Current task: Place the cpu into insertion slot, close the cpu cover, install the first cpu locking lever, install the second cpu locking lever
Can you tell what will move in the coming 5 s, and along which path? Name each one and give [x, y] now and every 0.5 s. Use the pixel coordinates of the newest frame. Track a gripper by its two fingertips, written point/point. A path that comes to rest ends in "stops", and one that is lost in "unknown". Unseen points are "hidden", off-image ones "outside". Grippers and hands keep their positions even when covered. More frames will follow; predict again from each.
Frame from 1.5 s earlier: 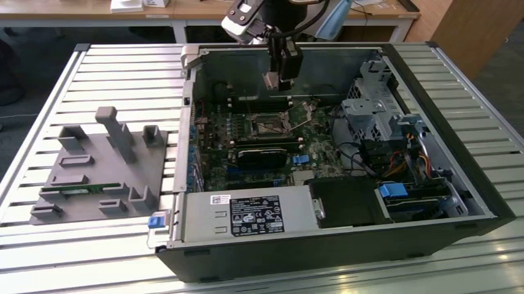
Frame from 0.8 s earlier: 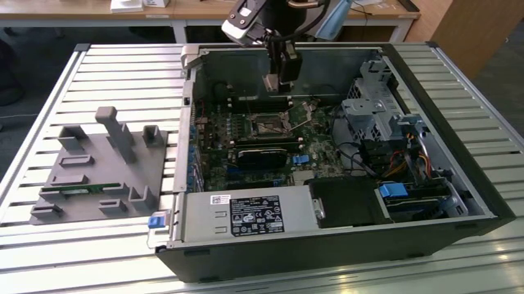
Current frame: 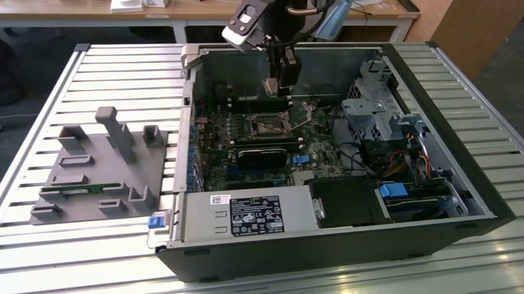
square silver CPU: [276, 85] [276, 86] [275, 88] [275, 89] [275, 90] [275, 91] [275, 91] [275, 92] [275, 93] stops

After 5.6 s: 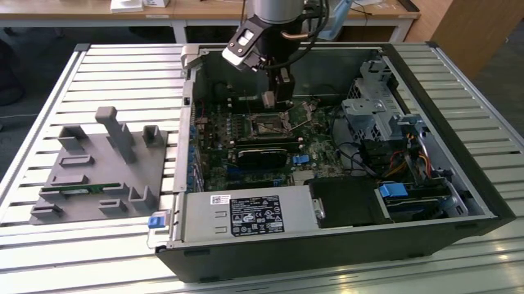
square silver CPU: [273, 98] [273, 101] [273, 103] [272, 105] [272, 106] [271, 108] [271, 110] [270, 113] [270, 114] stops
gripper: [279, 114]/[274, 99] [278, 117]/[273, 102] [277, 119]/[273, 104] [276, 119]/[272, 105] [276, 122]/[272, 107] [276, 123]/[271, 109] [275, 125]/[271, 110] [275, 127]/[271, 112] [274, 129]/[270, 114] stops

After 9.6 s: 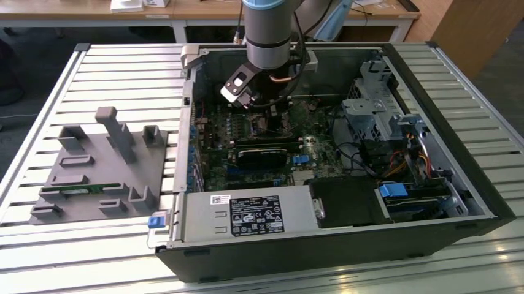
gripper: [271, 138]/[268, 124] [271, 138]/[268, 124] [271, 139]/[268, 122] [271, 139]/[268, 122] [271, 139]/[268, 122] [271, 137]/[268, 121] [271, 135]/[268, 120] [270, 132]/[268, 124] [269, 129]/[269, 126] stops

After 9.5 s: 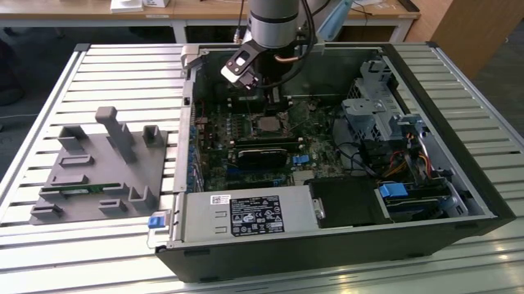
gripper: [270, 120]/[270, 119] [272, 120]/[272, 119] [274, 120]/[274, 119] [274, 118]/[274, 118] [274, 115]/[274, 114] [275, 113]/[275, 113] [275, 114]/[275, 114] [276, 114]/[276, 114] stops

